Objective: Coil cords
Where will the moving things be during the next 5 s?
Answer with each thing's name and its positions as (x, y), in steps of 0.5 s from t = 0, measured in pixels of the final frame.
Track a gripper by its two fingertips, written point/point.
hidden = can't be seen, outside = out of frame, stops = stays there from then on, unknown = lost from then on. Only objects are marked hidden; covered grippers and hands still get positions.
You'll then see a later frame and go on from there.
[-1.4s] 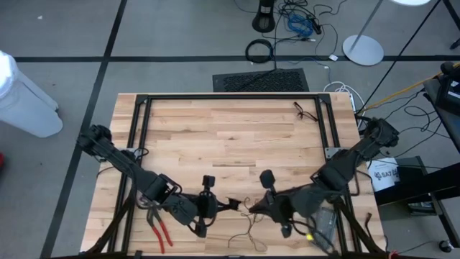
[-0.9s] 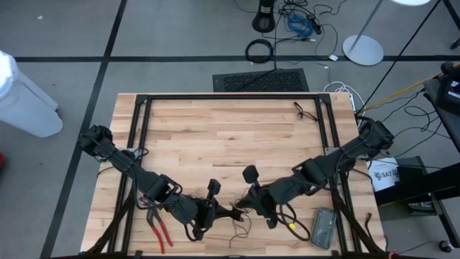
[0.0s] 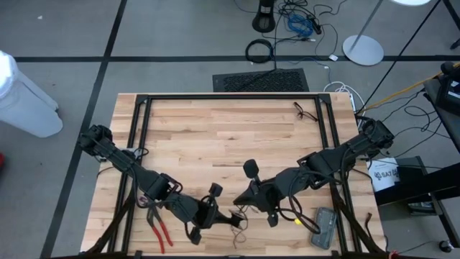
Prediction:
black wire spool: (236, 220) (237, 224) (238, 228) (239, 232) (237, 233) (235, 234) (232, 227) (232, 219) stops
thin dark wire: (240, 224) (240, 224) (240, 224) (239, 223) (237, 224) (235, 224) (233, 220) stops
robot's left gripper: (229, 222)/(229, 222) (230, 219)/(230, 219) (231, 223)/(231, 223) (231, 232)/(231, 232) (226, 245)/(226, 245) (227, 238)/(227, 238) (225, 227)/(225, 227) (225, 223)/(225, 223) (227, 216)/(227, 217) (226, 218)/(226, 218) (225, 220)/(225, 221)
robot's right gripper: (233, 201)/(233, 201) (238, 211)/(238, 211) (225, 209)/(225, 209) (226, 212)/(226, 212) (225, 217)/(225, 217) (233, 222)/(233, 222) (251, 209)/(250, 207) (267, 212)/(267, 207) (266, 205)/(266, 201) (256, 200)/(257, 196) (249, 203)/(249, 199)

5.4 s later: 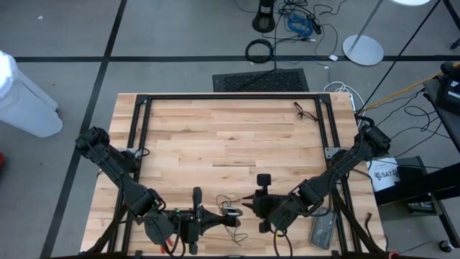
black wire spool: (231, 217) (231, 217) (229, 217) (227, 217) (224, 217) (225, 216) (223, 213) (221, 211) (218, 209) (216, 207) (216, 203)
thin dark wire: (231, 217) (231, 218) (232, 218) (233, 218) (234, 219) (240, 218) (247, 222) (249, 221) (245, 221) (241, 221) (236, 220)
robot's left gripper: (225, 219)/(225, 220) (226, 219)/(225, 220) (225, 217)/(225, 218) (220, 218)/(220, 219) (219, 220)/(219, 220) (219, 220)/(219, 220) (218, 216)/(218, 217) (215, 214)/(215, 215) (211, 213)/(211, 214) (210, 210)/(210, 211) (211, 206)/(211, 206)
robot's right gripper: (243, 203)/(243, 199) (227, 211)/(227, 204) (227, 212)/(227, 205) (228, 208)/(228, 208) (235, 206)/(235, 206) (248, 200)/(248, 200) (260, 214)/(260, 214) (262, 209)/(262, 209) (256, 205)/(256, 205) (260, 208)/(260, 207) (248, 211)/(248, 205)

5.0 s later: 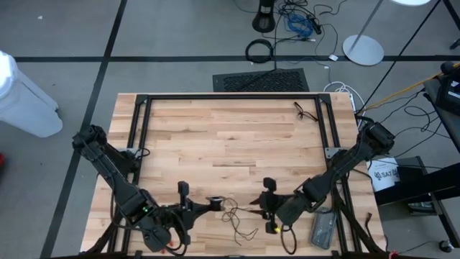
black wire spool: (216, 204) (219, 201) (219, 200) (219, 201) (220, 198) stops
robot's left gripper: (211, 206)/(211, 207) (215, 202)/(215, 202) (215, 203)/(215, 204) (214, 204)/(214, 205) (215, 201)/(216, 201) stops
robot's right gripper: (250, 210)/(250, 204) (237, 215)/(237, 206) (231, 212)/(231, 203) (230, 209)/(230, 201) (229, 206)/(229, 198) (232, 208)/(232, 200) (231, 204)/(231, 196) (234, 213)/(233, 205) (232, 209)/(232, 201) (230, 207)/(231, 200) (230, 204)/(230, 203)

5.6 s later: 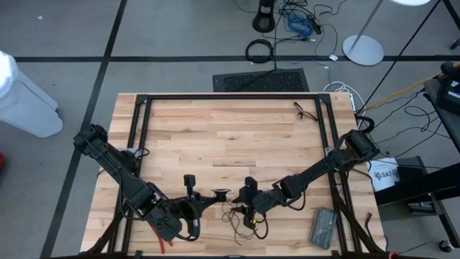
black wire spool: (221, 196) (221, 195) (221, 195) (220, 197) (220, 201) (221, 205) (223, 207) (226, 210) (230, 219) (231, 224) (227, 215)
thin dark wire: (235, 219) (235, 219) (235, 219) (236, 219) (238, 220) (240, 221) (240, 222) (244, 223) (247, 217) (244, 213) (250, 222)
robot's left gripper: (217, 198)/(217, 199) (217, 198)/(217, 199) (217, 198)/(217, 199) (216, 199)/(216, 200) (215, 204)/(215, 205) (214, 205)/(214, 206) (218, 211)/(218, 211) (220, 209)/(220, 209) (226, 223)/(226, 224) (226, 227)/(226, 228) (220, 212)/(220, 212)
robot's right gripper: (231, 209)/(232, 203) (231, 205)/(232, 203) (229, 209)/(230, 206) (232, 207)/(232, 207) (250, 201)/(250, 201) (255, 210)/(255, 210) (247, 214)/(247, 214) (254, 214)/(254, 214) (246, 201)/(246, 201) (246, 200)/(246, 200) (266, 203)/(266, 203)

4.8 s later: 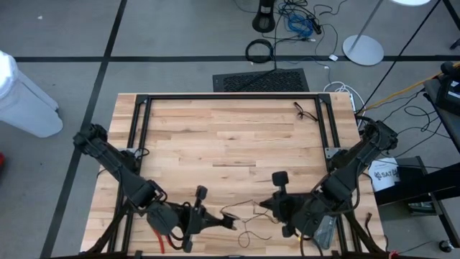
black wire spool: (229, 221) (225, 207) (222, 197) (222, 195) (223, 194) (223, 192) (222, 193) (221, 197) (223, 200) (225, 203) (230, 205)
robot's left gripper: (223, 223)/(222, 224) (217, 202)/(217, 203) (216, 199)/(216, 199) (216, 199)/(216, 199) (217, 196)/(217, 197) (218, 195)/(218, 195) (218, 195)/(218, 195) (215, 201)/(215, 202) (214, 197)/(214, 198) (219, 205)/(219, 206) (225, 207)/(224, 208)
robot's right gripper: (260, 204)/(260, 204) (270, 207)/(270, 207) (276, 204)/(276, 203) (258, 207)/(259, 200) (243, 204)/(243, 194) (233, 209)/(232, 196) (229, 202)/(230, 197) (238, 201)/(238, 201) (246, 207)/(246, 207) (243, 200)/(243, 200) (237, 198)/(237, 198)

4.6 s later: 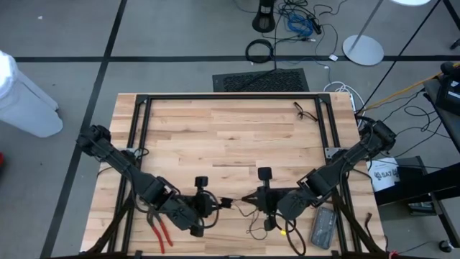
black wire spool: (226, 203) (231, 205) (234, 210) (237, 213) (238, 217) (238, 213) (235, 205) (233, 197) (234, 192) (232, 194) (231, 197)
thin dark wire: (253, 219) (251, 217) (249, 216) (248, 215) (248, 216) (247, 214) (245, 212) (243, 207) (236, 206) stops
robot's left gripper: (220, 206)/(220, 207) (226, 207)/(225, 208) (229, 212)/(229, 212) (231, 213)/(231, 213) (232, 216)/(232, 216) (233, 212)/(233, 212) (230, 206)/(230, 206) (227, 200)/(227, 200) (228, 195)/(228, 195) (227, 196)/(227, 196) (226, 200)/(226, 200)
robot's right gripper: (243, 199)/(243, 199) (236, 198)/(236, 198) (231, 203)/(231, 203) (229, 201)/(229, 201) (228, 202)/(228, 200) (236, 192)/(235, 190) (259, 186)/(258, 184) (249, 199)/(249, 194) (241, 201)/(242, 192) (240, 195)/(241, 188) (239, 195)/(240, 188)

